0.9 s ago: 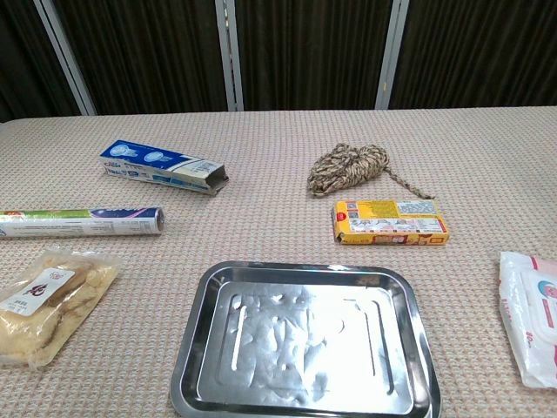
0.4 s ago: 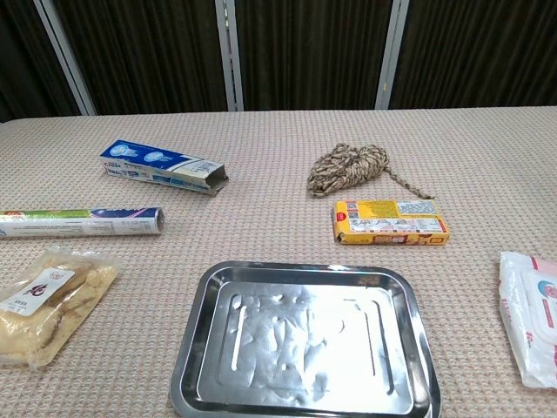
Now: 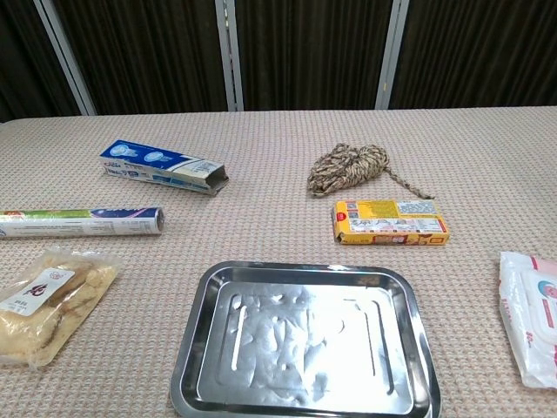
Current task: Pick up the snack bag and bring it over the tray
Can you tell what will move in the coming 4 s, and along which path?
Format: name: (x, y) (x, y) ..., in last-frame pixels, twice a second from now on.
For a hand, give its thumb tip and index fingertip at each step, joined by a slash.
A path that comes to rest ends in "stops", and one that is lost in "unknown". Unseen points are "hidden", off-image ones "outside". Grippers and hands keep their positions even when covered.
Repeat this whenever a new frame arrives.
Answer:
clear plastic snack bag: (49, 307) (49, 307) (49, 307) (53, 302) (68, 276) (144, 259) (241, 307) (280, 326) (280, 326)
robot hand with orange fingertips: outside (0, 327)/(9, 212) (0, 348)/(62, 244) (28, 343)/(93, 255) (63, 301)/(104, 237) (134, 280)/(181, 204) (210, 293)/(274, 179) (131, 262)/(193, 137) (22, 226)/(75, 105)

